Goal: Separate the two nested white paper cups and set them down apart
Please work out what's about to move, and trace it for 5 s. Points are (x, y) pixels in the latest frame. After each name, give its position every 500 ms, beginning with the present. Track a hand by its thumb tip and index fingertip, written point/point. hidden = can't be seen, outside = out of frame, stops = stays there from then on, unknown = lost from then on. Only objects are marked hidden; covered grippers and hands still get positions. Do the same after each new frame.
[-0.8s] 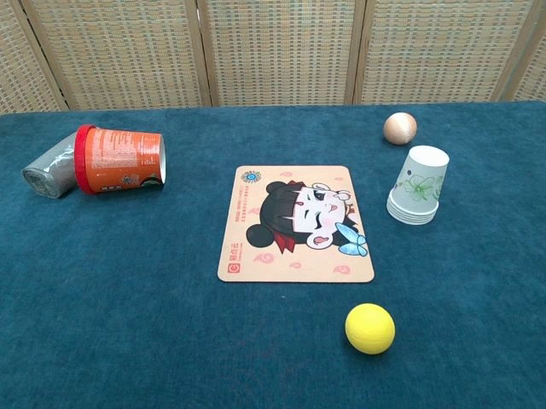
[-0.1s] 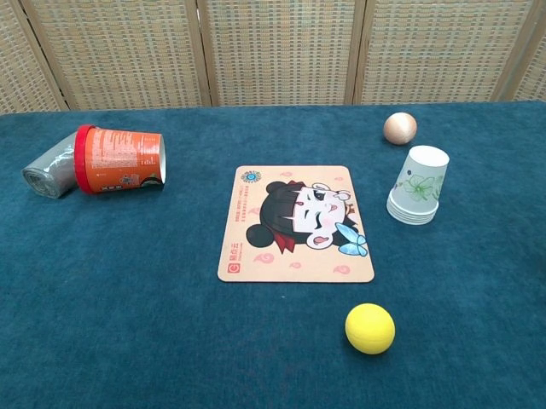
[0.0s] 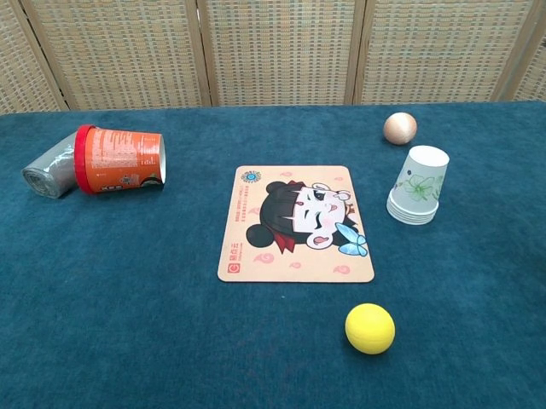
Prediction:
white paper cup with green flowers: (419, 181) (419, 181) (419, 181) (415, 177) (366, 89) (288, 81) (247, 80) (257, 86) (263, 88) (266, 89) (289, 89)
white paper cup stack with blue flowers: (416, 188) (416, 188) (416, 188) (413, 184) (357, 95) (276, 86) (233, 85) (243, 90) (249, 92) (253, 92) (214, 97)
left robot hand: outside outside outside outside outside outside (125, 95)/(133, 12) (185, 86)/(196, 30) (205, 76)/(214, 41) (209, 72)/(217, 53) (181, 69)/(192, 56)
right robot hand: outside (456, 162)/(413, 93) (444, 187)/(411, 145) (426, 179)/(410, 147) (388, 79)/(388, 51) (308, 64)/(314, 56) (264, 60)/(275, 64) (274, 66)/(284, 70) (281, 70)/(290, 73) (285, 75)/(292, 77) (308, 76)/(314, 76)

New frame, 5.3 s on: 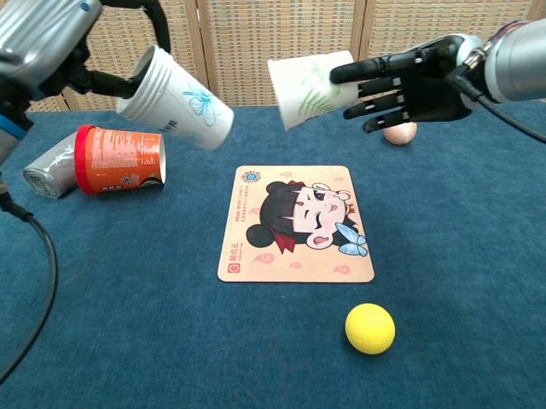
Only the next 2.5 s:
white paper cup with green flowers: (312, 88) (379, 117) (439, 168) (462, 188) (464, 195) (464, 195)
white paper cup stack with blue flowers: (175, 101) (127, 134) (111, 186) (134, 199) (143, 198) (142, 199)
left robot hand: (152, 65)/(166, 53) (116, 99)/(127, 94) (118, 154)/(126, 151) (90, 166)/(125, 102) (44, 144)/(80, 36) outside
right robot hand: (331, 76)/(336, 74) (397, 111)/(392, 98) (456, 170)/(436, 142) (510, 182)/(458, 110) (543, 165)/(485, 60) outside

